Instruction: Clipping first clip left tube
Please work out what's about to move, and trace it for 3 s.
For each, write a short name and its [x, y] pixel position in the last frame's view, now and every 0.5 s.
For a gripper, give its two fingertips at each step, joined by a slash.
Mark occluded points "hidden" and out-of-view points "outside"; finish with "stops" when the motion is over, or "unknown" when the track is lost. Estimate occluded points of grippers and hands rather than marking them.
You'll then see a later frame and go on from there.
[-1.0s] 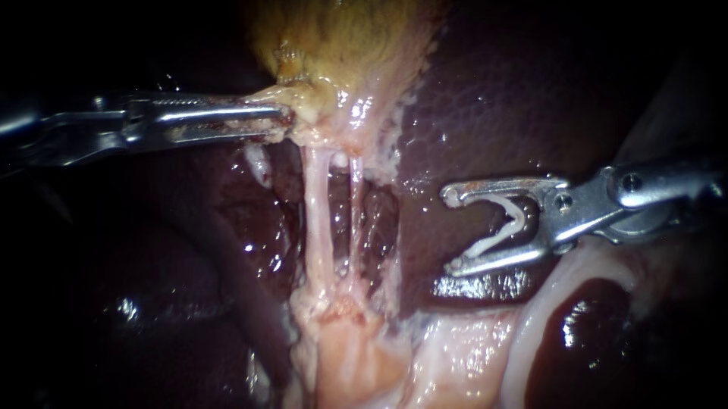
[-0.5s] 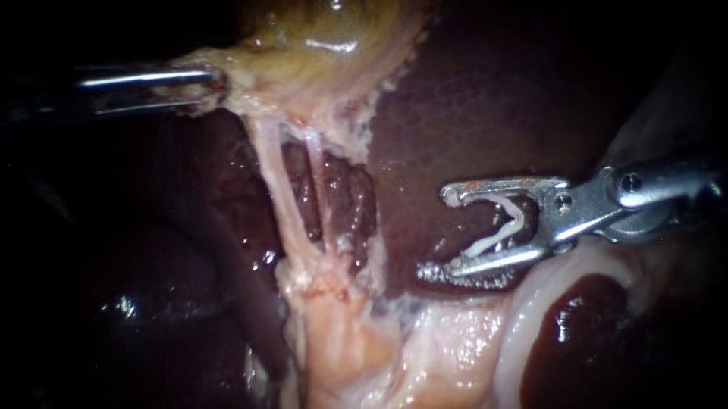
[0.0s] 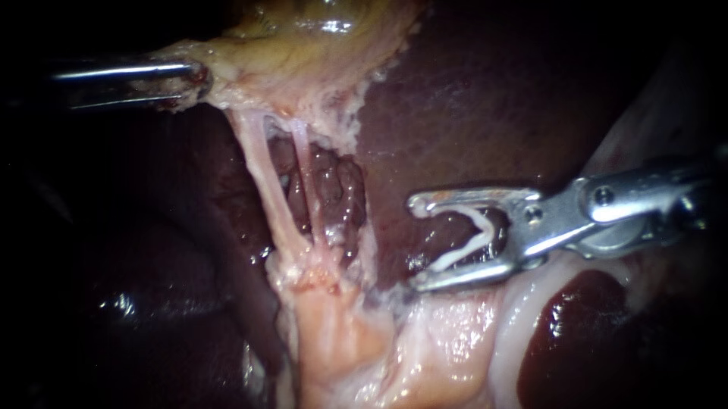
white surgical clip: [461, 239] [367, 247] [336, 244] [305, 247] [275, 273] [259, 303] [253, 302]
yellow gallbladder with tubes: [296, 66] [298, 67] [301, 68] [303, 70] [304, 73] [307, 77] [307, 78]
left gripper: [208, 69]/[206, 92] [212, 73]/[209, 95] [215, 75]/[212, 97] [219, 77]/[215, 100] [220, 82]/[217, 105] [219, 90]/[214, 115] [219, 91]/[215, 115]
right gripper: [411, 204]/[409, 285] [322, 212]/[313, 295] [295, 212]/[287, 289] [266, 216]/[259, 289] [234, 242]/[225, 316] [218, 276]/[211, 345] [212, 287]/[208, 318]

